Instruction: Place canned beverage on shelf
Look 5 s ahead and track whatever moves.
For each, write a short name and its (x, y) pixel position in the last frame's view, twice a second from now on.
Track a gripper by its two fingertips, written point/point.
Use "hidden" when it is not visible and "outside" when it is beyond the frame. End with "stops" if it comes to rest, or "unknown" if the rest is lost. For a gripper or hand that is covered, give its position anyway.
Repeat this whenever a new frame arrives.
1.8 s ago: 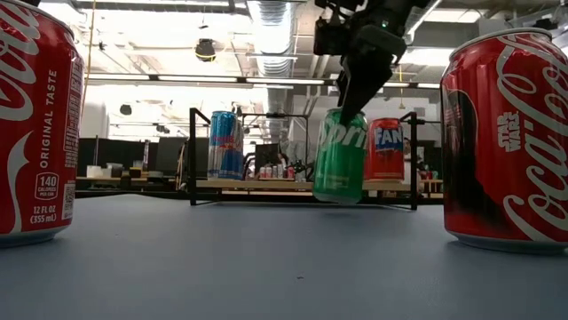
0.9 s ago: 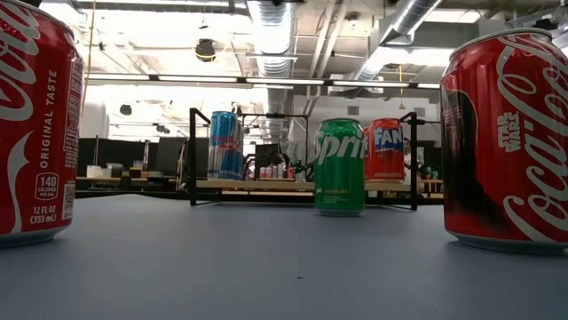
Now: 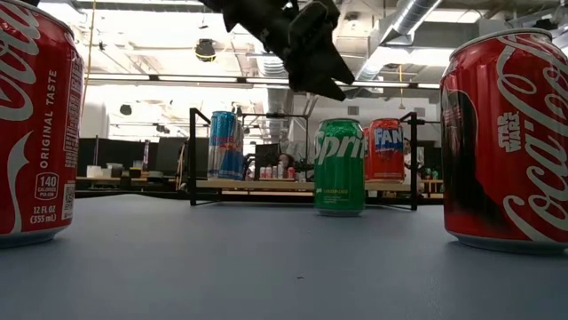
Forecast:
green Sprite can: (340, 167) (340, 167) (339, 167) (338, 167) (337, 159) (334, 143) (331, 128) (332, 115) (328, 111) (334, 121) (335, 138)
left gripper: (345, 99)/(353, 82) (352, 101)/(359, 87) (352, 127)/(353, 118) (354, 136)/(348, 130) (351, 129)/(343, 124) (345, 116)/(333, 114) (339, 103)/(324, 103) (339, 89)/(321, 90) (332, 87)/(318, 89) (341, 98)/(324, 98) (342, 115)/(328, 114)

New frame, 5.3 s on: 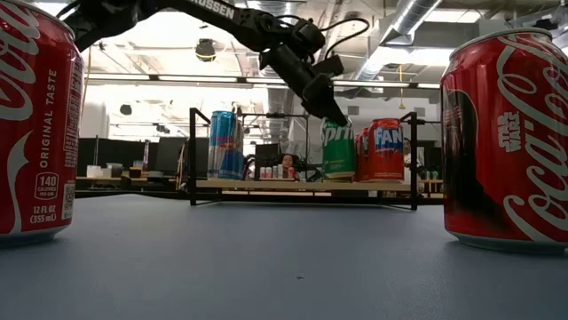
left gripper: (345, 125)/(332, 123) (344, 127)/(332, 124) (346, 125)/(334, 123) (350, 123)/(339, 121) (351, 117)/(345, 114) (364, 91)/(353, 88) (369, 95)/(344, 93) (359, 107)/(335, 105) (357, 123)/(341, 100) (357, 140)/(352, 92) (350, 141)/(359, 90)

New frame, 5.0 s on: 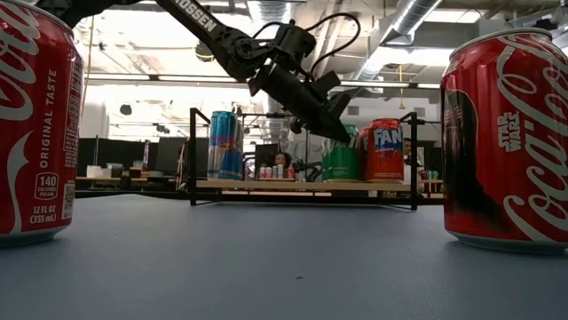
left gripper: (350, 141)/(359, 90) (349, 140)/(359, 90) (349, 140)/(359, 90) (324, 78)/(358, 35) outside outside outside outside outside outside outside

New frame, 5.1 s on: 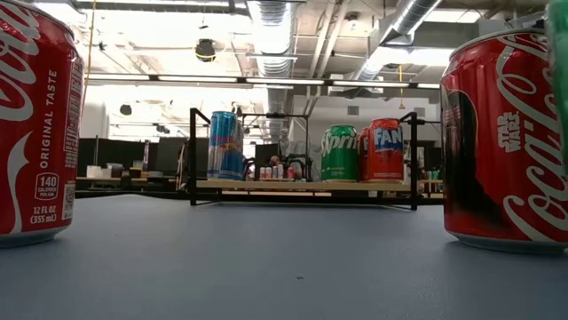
green Sprite can: (561, 87) (531, 121) (445, 98) (359, 75) (339, 105) (340, 127) (343, 134) (346, 140) (349, 145) (350, 148) (352, 150)
right gripper: outside outside outside (345, 37)/(350, 39) (342, 79)/(344, 77) (343, 104)/(344, 100) (348, 111)/(349, 108) (350, 117)/(351, 112) (352, 123)/(353, 117) stops

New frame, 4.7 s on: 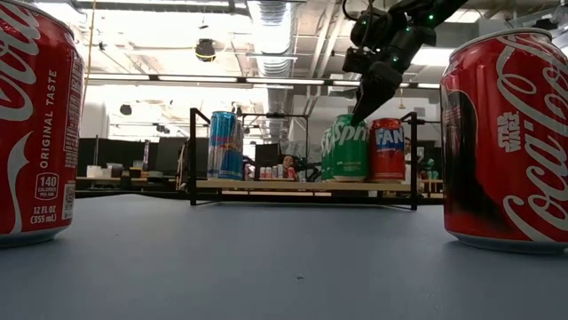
right gripper: (351, 125)/(353, 119) (348, 119)/(350, 116) (338, 108)/(343, 103) (359, 94)/(352, 55) (359, 101)/(352, 64) (357, 114)/(348, 75) (359, 120)/(351, 78) (359, 120)/(351, 78) outside outside outside

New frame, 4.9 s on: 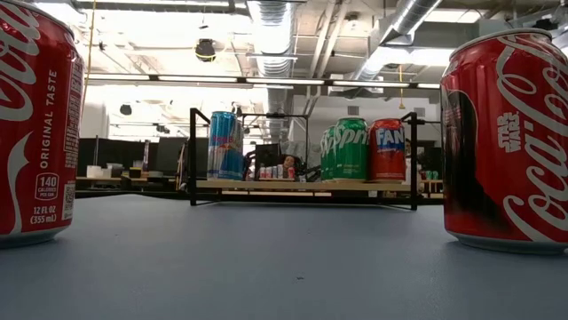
red Coca-Cola can: (37, 124) (37, 124) (37, 124) (37, 124) (37, 124) (37, 124) (36, 125) (33, 125) (36, 117) (40, 106) (122, 98)
left gripper: outside outside outside outside outside (67, 43)/(9, 27) (67, 46)/(7, 30) (67, 52)/(5, 35) (75, 44)/(6, 27) (85, 33)/(8, 16) (152, 41)/(94, 30)

